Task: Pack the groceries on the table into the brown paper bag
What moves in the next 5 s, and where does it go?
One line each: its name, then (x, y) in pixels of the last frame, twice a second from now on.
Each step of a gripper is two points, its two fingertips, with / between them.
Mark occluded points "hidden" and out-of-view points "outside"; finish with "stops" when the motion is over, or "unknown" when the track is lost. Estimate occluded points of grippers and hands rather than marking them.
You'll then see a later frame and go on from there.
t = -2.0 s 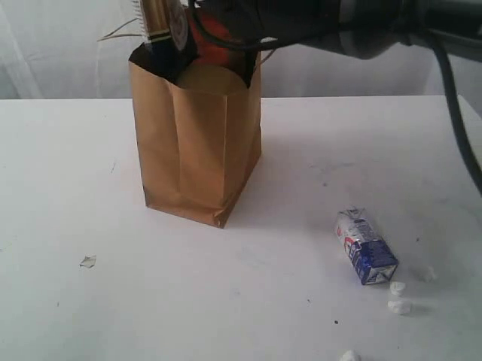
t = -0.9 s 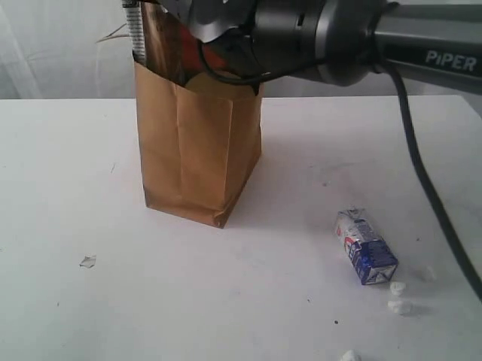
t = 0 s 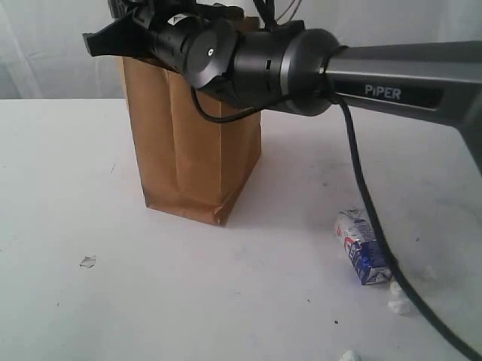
robot's right gripper: (135, 13)/(143, 11) (134, 15)/(143, 13) (127, 19)/(145, 15) (128, 36)/(154, 29) (126, 24)/(154, 17) (125, 12)/(153, 5) outside outside outside (444, 146)/(444, 146) (414, 273)/(431, 268)

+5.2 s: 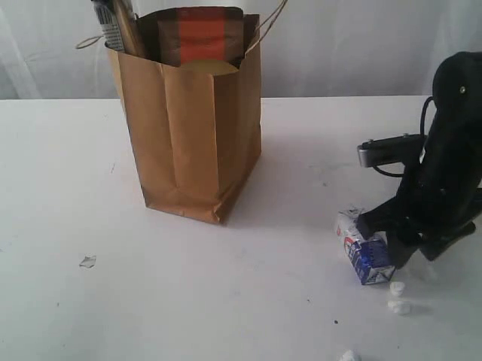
blue and white milk carton: (366, 247) (366, 247) (365, 248) (367, 248) (374, 215) (384, 158) hidden hidden (180, 2) (179, 7) (176, 17)
robot's right gripper: (395, 263)/(428, 256) (349, 217)/(382, 213) (344, 235)/(375, 230) (346, 235)/(373, 231) (352, 197)/(380, 193) (378, 43)/(413, 39) outside outside outside outside/(194, 2) (166, 2)/(194, 8)

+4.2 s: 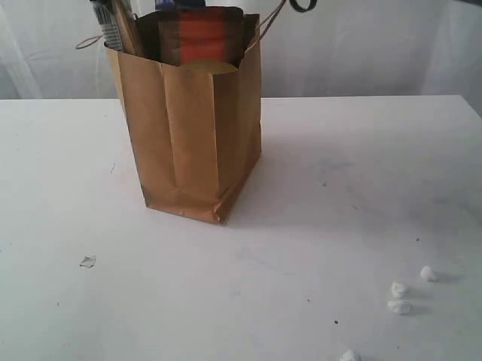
spaghetti packet: (139, 81) (138, 81) (136, 81) (136, 81) (136, 81) (138, 82) (142, 82) (145, 85) (148, 91) (151, 98) (152, 102)
blue and white milk carton: (180, 2) (178, 11) (176, 20) (171, 26) (164, 30) (167, 34) (175, 39) (179, 41) hidden hidden hidden
robot's right gripper: outside (167, 2)/(196, 6) outside/(193, 8) outside/(191, 8) (164, 2)/(189, 18) (158, 11)/(183, 26) (158, 14)/(185, 22) (174, 23)/(200, 29) (171, 22)/(205, 30) (159, 6)/(194, 15) outside

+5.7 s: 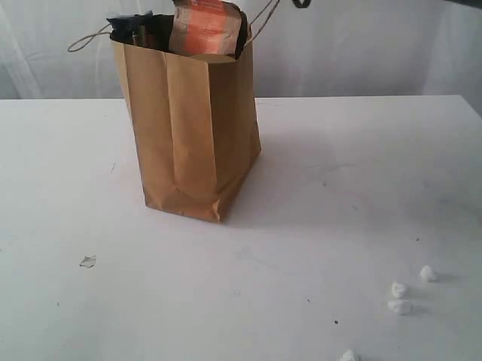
robot's right gripper: outside outside (471, 70)/(471, 70) (478, 56)/(478, 56) (417, 93)/(417, 93) outside (466, 195)/(466, 195) (383, 254)/(387, 251) (384, 294)/(400, 281) (395, 291)/(411, 278) (402, 290)/(404, 288)

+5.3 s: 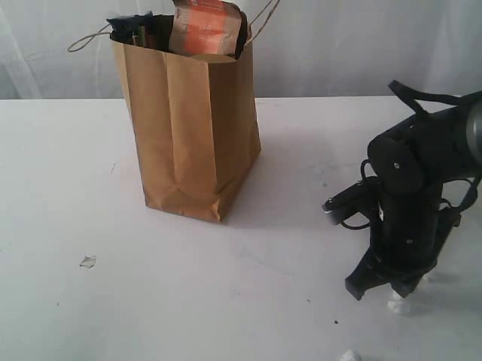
robot's right gripper: (407, 292)/(408, 292) (440, 263)/(441, 263) outside outside (192, 1)/(207, 5) (330, 11)/(332, 10) outside (428, 244)/(450, 236) (412, 281)/(432, 274) (408, 270)/(428, 264) (420, 264)/(441, 257)

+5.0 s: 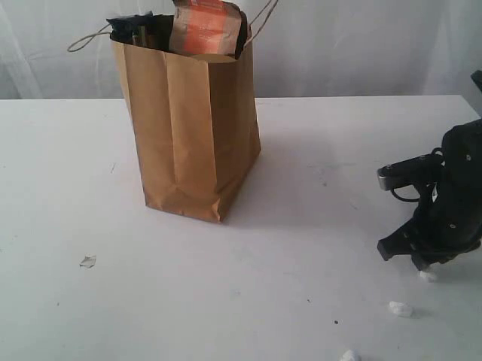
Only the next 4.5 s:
small white lump: (429, 274) (430, 275) (432, 278) (433, 279) (434, 281) (421, 272) (371, 234) hidden (173, 35) hidden
robot's right gripper: (420, 264)/(441, 257) (429, 263)/(432, 262) (439, 252)/(439, 252) (422, 255)/(445, 249) (425, 279)/(449, 273) (437, 280)/(439, 280) (311, 158)/(313, 158) outside outside (189, 44)/(199, 40)

